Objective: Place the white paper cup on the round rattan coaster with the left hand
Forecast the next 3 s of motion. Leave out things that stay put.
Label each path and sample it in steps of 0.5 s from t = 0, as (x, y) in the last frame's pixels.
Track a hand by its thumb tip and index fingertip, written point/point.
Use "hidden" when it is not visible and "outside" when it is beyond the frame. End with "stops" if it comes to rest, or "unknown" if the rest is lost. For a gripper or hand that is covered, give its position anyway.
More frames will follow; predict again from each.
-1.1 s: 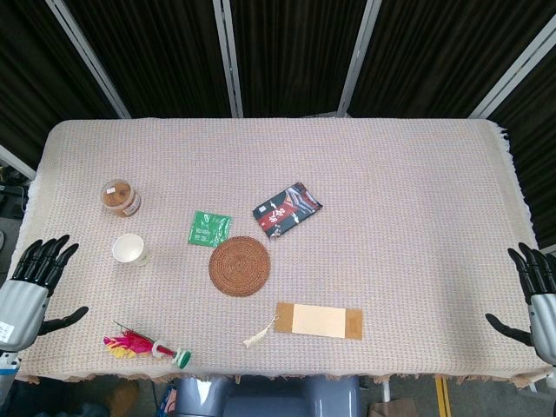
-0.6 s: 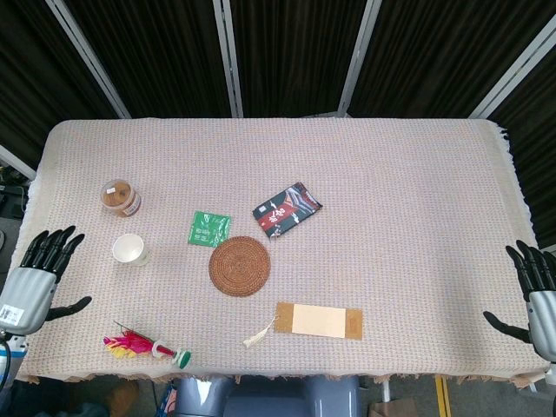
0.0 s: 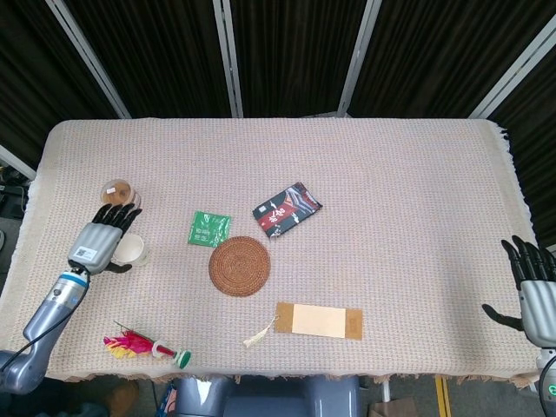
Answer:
white paper cup: (130, 250) (131, 251) (149, 253) (199, 261) (238, 266) (239, 259) (240, 258)
left hand: (131, 266)/(142, 209) (135, 265)/(142, 229) (152, 267)/(159, 235) (200, 276)/(212, 244) (236, 282)/(252, 245) (236, 279)/(258, 229) (188, 264)/(196, 203)
right hand: (483, 306)/(502, 241) (486, 304)/(506, 240) (485, 303)/(505, 239) (489, 301)/(510, 238) (495, 300)/(519, 236) (497, 299)/(522, 235) (491, 302)/(514, 238)

